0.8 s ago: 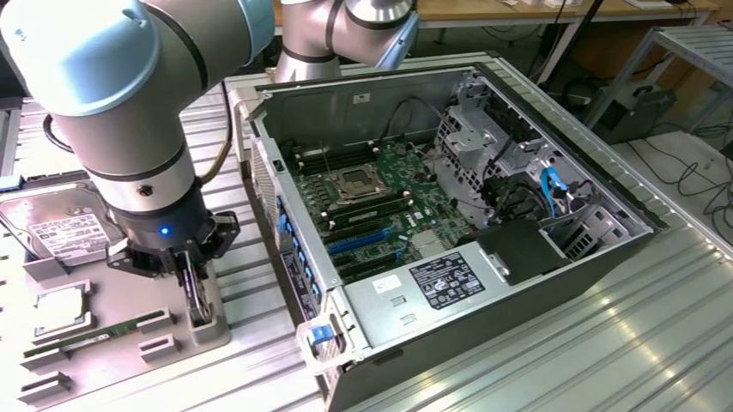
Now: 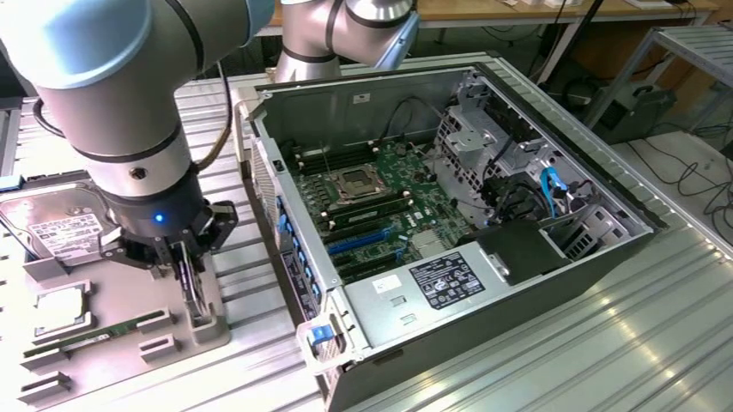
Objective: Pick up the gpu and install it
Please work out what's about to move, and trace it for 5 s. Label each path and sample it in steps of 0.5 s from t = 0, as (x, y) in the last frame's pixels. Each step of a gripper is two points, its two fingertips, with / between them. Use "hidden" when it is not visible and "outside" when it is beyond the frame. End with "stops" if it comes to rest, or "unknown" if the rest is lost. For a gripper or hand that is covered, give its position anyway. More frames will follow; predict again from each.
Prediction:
graphics card: (189, 269) (186, 261) (182, 253) (178, 243) (175, 233) (172, 224) (168, 214) (161, 195) (156, 179) (150, 164) (148, 158)
gripper: (199, 267)/(183, 272) (197, 260)/(180, 265) (194, 252)/(177, 257) (190, 242)/(173, 247) (187, 232)/(168, 237) (184, 223)/(165, 228) (181, 215)/(161, 219) (176, 201)/(156, 206) (170, 183)/(148, 188) (164, 167)/(141, 171) (162, 162)/(139, 167)

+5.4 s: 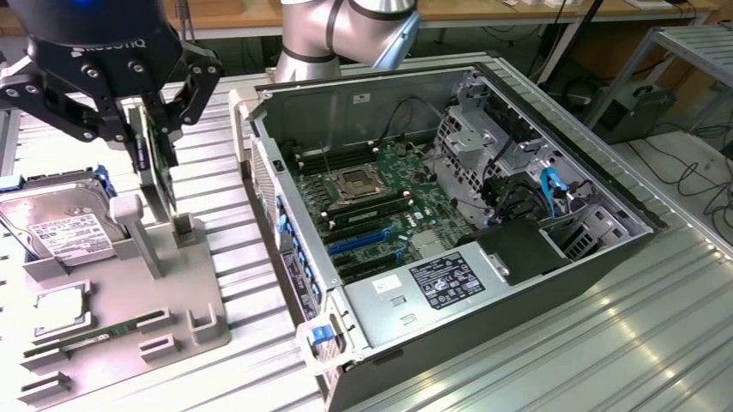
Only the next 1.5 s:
graphics card: (155, 156) (168, 153) (180, 150) (192, 147)
gripper: (167, 161)/(144, 166) (182, 159)/(159, 164) (196, 157)/(174, 161) (206, 155)/(184, 159)

